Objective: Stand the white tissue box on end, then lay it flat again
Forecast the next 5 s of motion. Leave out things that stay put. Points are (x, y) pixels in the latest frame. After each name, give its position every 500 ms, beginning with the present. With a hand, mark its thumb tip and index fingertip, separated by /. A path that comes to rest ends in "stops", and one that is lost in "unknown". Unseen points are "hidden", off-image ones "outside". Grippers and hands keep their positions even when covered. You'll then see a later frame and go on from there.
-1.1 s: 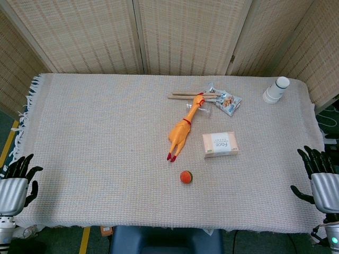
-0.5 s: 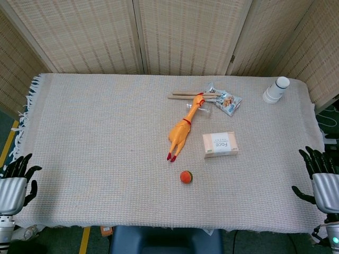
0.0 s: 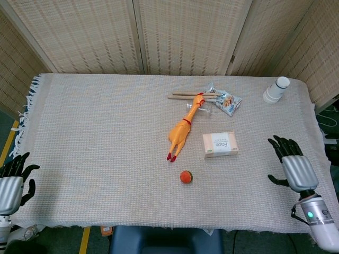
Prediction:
white tissue box: (220, 144) (220, 144) (221, 145) (221, 146) (213, 140) (221, 135) (219, 144) (222, 148) (222, 149) (226, 150) (226, 150)
left robot hand: (32, 179)/(40, 167) (19, 178)/(27, 165) (13, 177)/(21, 164) (13, 177)/(21, 164) (13, 177)/(21, 164) (12, 177)/(20, 163) (16, 177)/(24, 163) (24, 178)/(32, 164) stops
right robot hand: (268, 175)/(268, 139) (222, 161)/(214, 129) (208, 156)/(200, 129) (212, 156)/(206, 134) (205, 147)/(207, 125) (220, 139)/(226, 116) (219, 149)/(222, 126) (223, 154)/(224, 130) (224, 157)/(222, 130) (228, 160)/(228, 126) (229, 163)/(228, 126)

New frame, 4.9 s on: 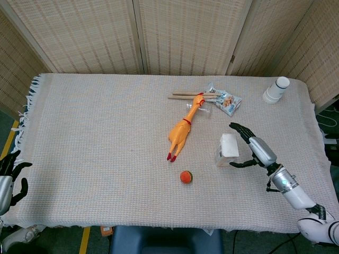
white tissue box: (226, 150) (226, 150) (226, 150) (226, 150) (221, 147) (219, 135) (220, 142) (217, 146) (220, 145) stops
left robot hand: (24, 178)/(32, 164) (21, 178)/(29, 164) (21, 178)/(29, 164) (20, 178)/(28, 164) (20, 178)/(28, 164) (20, 178)/(28, 164) (20, 178)/(28, 164) (20, 178)/(29, 164) (20, 178)/(29, 164) (22, 178)/(31, 164) (31, 178)/(40, 166)
right robot hand: (229, 163)/(229, 125) (230, 164)/(223, 127) (226, 162)/(219, 126) (226, 160)/(222, 134) (222, 154)/(220, 131) (229, 143)/(231, 120) (232, 149)/(233, 129) (228, 154)/(230, 135) (230, 155)/(233, 133) (230, 160)/(235, 128) (239, 172)/(239, 138)

